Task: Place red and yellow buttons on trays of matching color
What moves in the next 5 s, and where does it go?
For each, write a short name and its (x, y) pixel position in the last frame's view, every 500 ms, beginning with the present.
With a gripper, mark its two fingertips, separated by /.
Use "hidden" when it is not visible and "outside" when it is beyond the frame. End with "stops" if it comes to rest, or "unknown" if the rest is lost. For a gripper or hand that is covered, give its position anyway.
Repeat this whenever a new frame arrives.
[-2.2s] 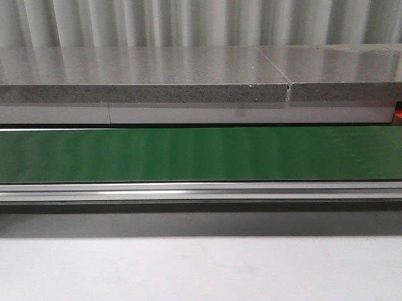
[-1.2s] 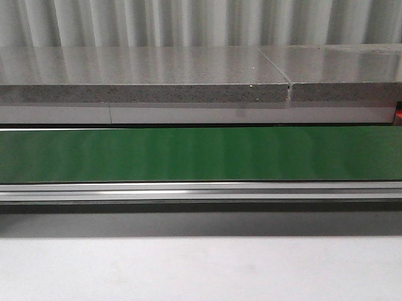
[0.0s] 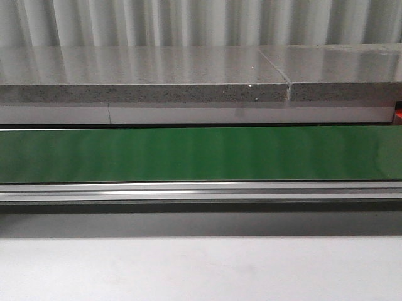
yellow mushroom push button: hidden hidden hidden hidden (1, 147) (9, 135) (30, 133) (52, 133) (75, 133) (97, 132) (119, 132)

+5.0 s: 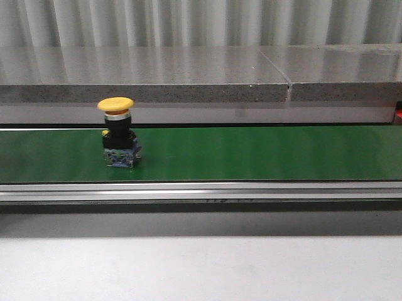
yellow mushroom push button: (119, 132) (143, 132) (168, 132) (190, 132) (212, 131) (234, 131) (257, 131) (281, 131) (304, 128) (327, 123) (349, 117)
red mushroom push button: hidden hidden hidden (1, 142) (12, 135) (25, 130) (46, 129) (67, 129) (89, 128) (111, 128) (133, 128)

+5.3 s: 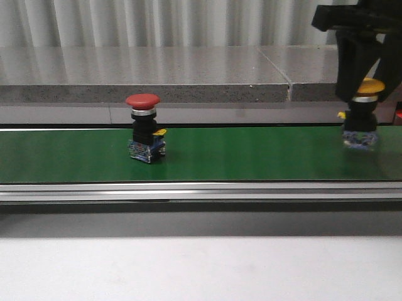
red mushroom push button: (146, 128) (167, 128) (188, 128) (210, 127) (231, 127) (252, 127) (274, 127) (297, 127) (322, 126) (344, 126) (363, 116)
black robot gripper: (344, 99)/(381, 99) outside outside outside outside outside outside outside (354, 56)/(401, 60) (331, 90)/(378, 94) (338, 96)/(381, 99)

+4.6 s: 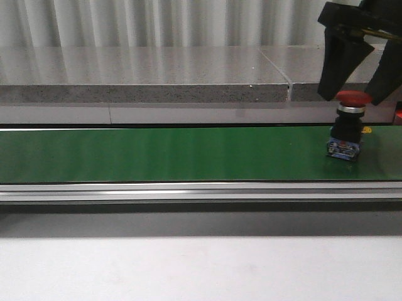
red mushroom push button: (349, 125) (367, 113) hidden hidden hidden hidden hidden hidden hidden hidden hidden
black robot gripper: (325, 98)/(372, 102) (342, 95)/(383, 98) outside outside outside outside outside outside outside outside outside

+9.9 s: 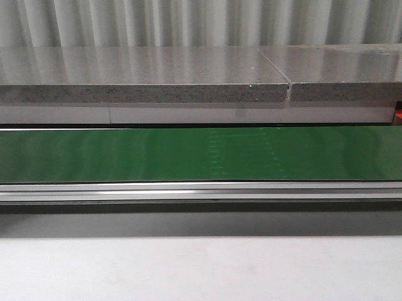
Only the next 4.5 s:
red mushroom push button: hidden hidden hidden hidden hidden hidden hidden (1, 138) (6, 132) (22, 128)

